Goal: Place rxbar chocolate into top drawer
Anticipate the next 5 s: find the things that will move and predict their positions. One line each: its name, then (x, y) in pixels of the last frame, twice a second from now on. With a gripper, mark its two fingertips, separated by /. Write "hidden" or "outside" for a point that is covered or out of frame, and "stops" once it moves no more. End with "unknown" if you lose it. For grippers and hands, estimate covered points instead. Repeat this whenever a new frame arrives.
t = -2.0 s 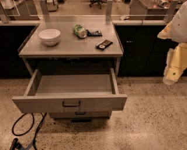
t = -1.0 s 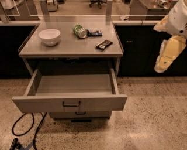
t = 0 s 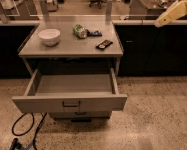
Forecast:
robot gripper with yellow fingers: (157, 25)/(172, 5) (150, 21)/(162, 5) (146, 22)/(156, 8) (141, 27)/(150, 15) (132, 40)/(139, 29) (122, 52)/(128, 43) (119, 54)/(124, 45) (108, 49)/(106, 46) (102, 50)/(100, 46) (98, 52)/(99, 45) (97, 54)/(99, 45)

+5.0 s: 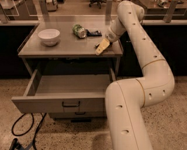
black chocolate rxbar: (104, 45) (104, 45) (104, 45) (101, 46) (99, 45) (97, 39) (91, 26) (93, 21) (97, 28) (102, 41) (104, 54)
robot gripper with yellow fingers: (97, 54)/(99, 45) (97, 54)/(99, 46) (98, 54)/(99, 46) (97, 52)/(98, 47) (97, 48)/(97, 46) (94, 41)/(95, 39) (88, 28)/(89, 26) (89, 24)/(90, 22) (93, 31)/(94, 29) (99, 44)/(99, 42) (100, 57)/(101, 54)

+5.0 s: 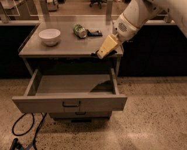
black chocolate rxbar: (104, 54) (106, 59) (101, 83) (100, 84) (95, 82) (94, 80) (95, 84) (94, 87) (93, 90) (93, 90) (94, 91)
robot gripper with yellow fingers: (100, 57)/(101, 54) (101, 63)/(102, 61) (98, 86)/(98, 83) (97, 87)/(97, 84) (92, 85)/(93, 83) (91, 83)/(92, 81) (91, 87)/(92, 85) (91, 90)/(91, 88) (90, 93)/(91, 91) (90, 93)/(91, 90) (89, 94)/(92, 89)

